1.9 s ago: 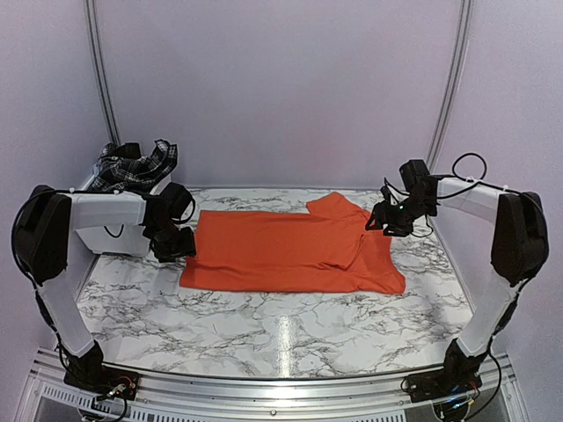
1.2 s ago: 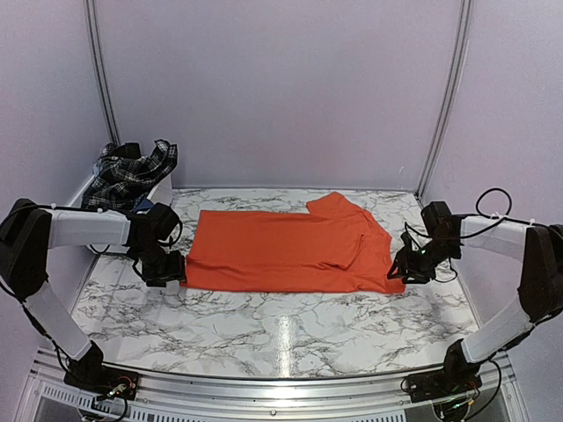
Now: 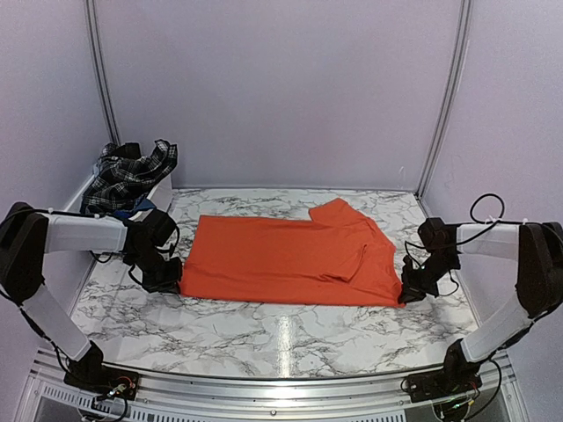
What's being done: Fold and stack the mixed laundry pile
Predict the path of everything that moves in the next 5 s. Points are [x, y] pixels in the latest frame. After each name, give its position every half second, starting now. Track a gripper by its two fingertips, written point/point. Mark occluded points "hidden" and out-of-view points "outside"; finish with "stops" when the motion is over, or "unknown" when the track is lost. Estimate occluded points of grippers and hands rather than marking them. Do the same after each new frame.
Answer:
orange T-shirt: [293, 262] [292, 273] [292, 273] [292, 273] [292, 273] [292, 273] [292, 273] [292, 274] [290, 279] [290, 283] [290, 284]
robot's left gripper: [178, 291]/[178, 291] [163, 292]/[181, 286] [170, 276]/[188, 270] [171, 275]/[189, 269] [171, 275]/[189, 270] [172, 278]/[191, 274] [173, 278]/[192, 274] [187, 271]/[201, 270] [182, 295]/[194, 295] [181, 261]/[202, 258] [189, 235]/[210, 232]
robot's right gripper: [399, 301]/[399, 301] [392, 283]/[406, 290] [353, 273]/[367, 282] [343, 282]/[356, 291] [325, 266]/[337, 274] [336, 251]/[346, 258] [387, 290]/[394, 292] [368, 279]/[375, 281] [370, 295]/[376, 296] [367, 240]/[378, 243] [348, 206]/[359, 208]

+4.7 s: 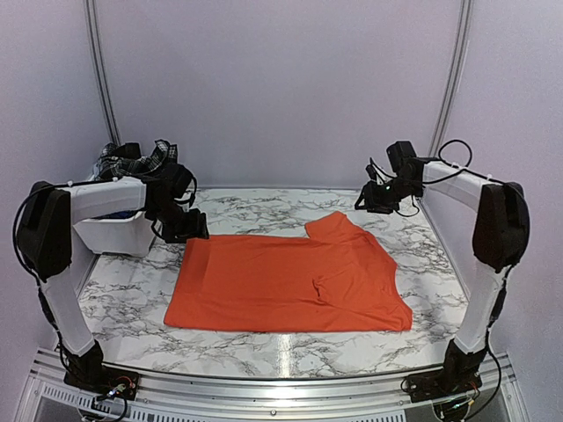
robot's left gripper: [186, 241]/[208, 237] [187, 232]/[209, 230] [184, 234]/[205, 234] [185, 223]/[196, 225] [185, 231]/[193, 235] [188, 231]/[195, 235] [194, 235]/[194, 235] [189, 234]/[189, 234] [187, 236]/[187, 236] [180, 246]/[180, 246] [178, 262]/[178, 262]
robot's right gripper: [356, 207]/[367, 210] [344, 217]/[355, 218] [344, 222]/[344, 222] [344, 213]/[344, 213] [344, 212]/[344, 212] [345, 212]/[345, 212] [345, 210]/[345, 210] [352, 201]/[352, 201] [360, 210]/[360, 210] [368, 236]/[368, 236] [372, 262]/[372, 262]

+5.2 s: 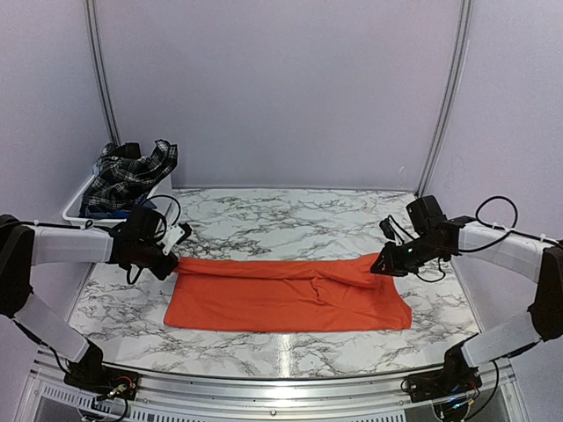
robot's left gripper: [173, 261]/[176, 264] [161, 210]/[187, 226] [154, 192]/[183, 201] [157, 202]/[186, 211] [159, 203]/[187, 214] [159, 205]/[187, 216] [159, 209]/[187, 220] [179, 220]/[206, 236] [273, 260]/[291, 280] [292, 285]/[309, 300] [302, 293]/[318, 303]
robot's right gripper: [371, 270]/[375, 270] [367, 255]/[378, 259] [338, 257]/[350, 258] [334, 268]/[343, 269] [337, 266]/[349, 265] [338, 270]/[341, 270] [334, 282]/[334, 282] [345, 274]/[353, 275] [356, 286]/[366, 288] [354, 286]/[364, 287] [357, 286]/[357, 286]

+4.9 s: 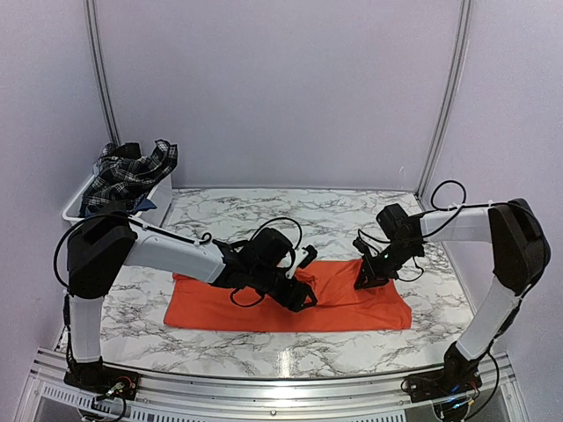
robot's left gripper: [299, 293]/[315, 303] [310, 298]/[318, 302] [318, 299]/[318, 299] [316, 302]/[316, 302] [263, 251]/[283, 259] [204, 248]/[221, 248] [190, 263]/[205, 262] [184, 281]/[195, 281] [175, 268]/[191, 269] [187, 255]/[201, 257] [175, 264]/[186, 265]
robot's right gripper: [356, 286]/[358, 287] [359, 279]/[359, 279] [363, 281]/[363, 281] [364, 300]/[364, 300] [360, 279]/[372, 281] [313, 246]/[324, 248] [290, 271]/[301, 271] [296, 281]/[303, 280] [305, 292]/[315, 290] [358, 265]/[369, 267] [363, 276]/[374, 279]

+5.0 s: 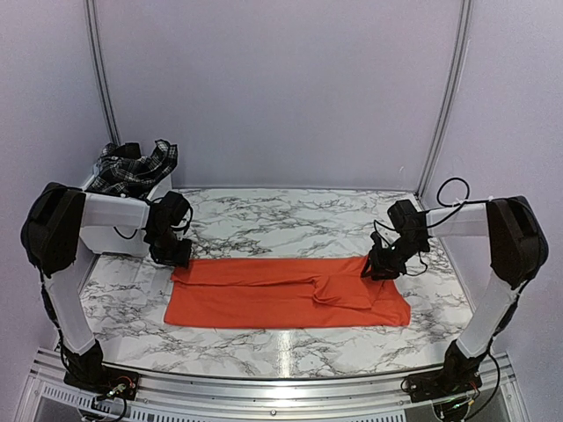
orange T-shirt: [288, 293] [282, 271] [282, 271] [282, 273] [282, 282] [284, 288] [289, 279] [293, 270] stops
robot's left gripper: [175, 264]/[186, 265] [166, 232]/[195, 232] [198, 234]/[225, 240] [208, 273]/[221, 282] [239, 334]/[254, 346] [233, 273]/[251, 278] [244, 276]/[259, 280] [234, 280]/[250, 282] [231, 327]/[245, 328] [242, 333]/[256, 331] [249, 336]/[257, 335]
robot's right gripper: [364, 275]/[374, 278] [345, 223]/[355, 225] [334, 226]/[344, 227] [328, 253]/[338, 253] [305, 240]/[314, 238] [311, 241]/[322, 241] [301, 248]/[311, 248] [317, 234]/[329, 236] [338, 297]/[349, 298] [337, 325]/[349, 328] [331, 335]/[333, 335]

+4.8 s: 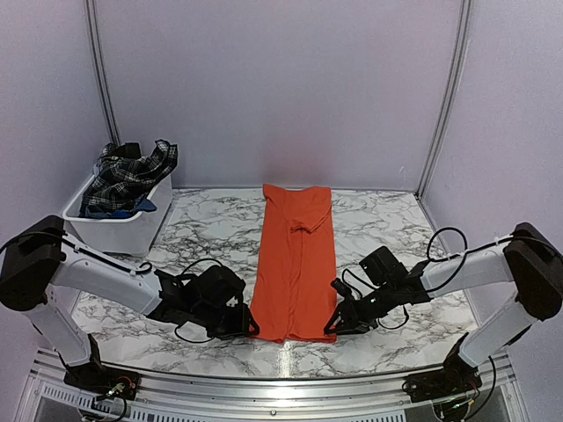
orange T-shirt: [295, 268] [296, 278] [297, 280] [297, 265] [296, 253] [296, 250] [296, 249] stops
robot's left gripper: [249, 333]/[258, 332] [251, 341]/[251, 341] [257, 346]/[257, 346] [260, 281]/[260, 281] [262, 250]/[262, 250] [263, 245]/[263, 245] [264, 243]/[264, 243] [251, 241]/[265, 236] [237, 230]/[254, 225] [236, 235]/[252, 230] [238, 249]/[254, 246]
robot's right gripper: [325, 331]/[333, 333] [336, 339]/[336, 339] [341, 339]/[341, 339] [332, 280]/[332, 280] [330, 254]/[330, 254] [328, 251]/[328, 251] [329, 246]/[329, 246] [329, 238]/[342, 246] [308, 243]/[316, 245] [296, 245]/[304, 247] [308, 232]/[318, 235]

